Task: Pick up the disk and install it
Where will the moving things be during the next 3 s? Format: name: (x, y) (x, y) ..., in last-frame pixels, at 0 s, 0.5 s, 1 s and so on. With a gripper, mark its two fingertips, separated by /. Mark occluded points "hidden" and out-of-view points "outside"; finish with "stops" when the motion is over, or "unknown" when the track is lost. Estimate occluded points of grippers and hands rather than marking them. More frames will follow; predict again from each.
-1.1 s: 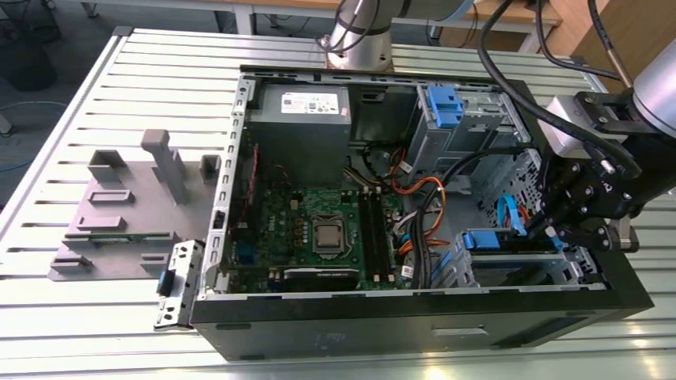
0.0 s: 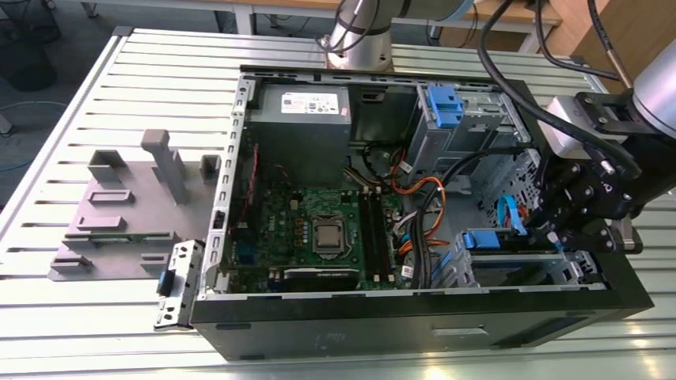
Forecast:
black robot gripper: (524, 223)/(531, 241) (529, 217)/(537, 236) (535, 212)/(544, 231) (541, 206)/(550, 226) stops

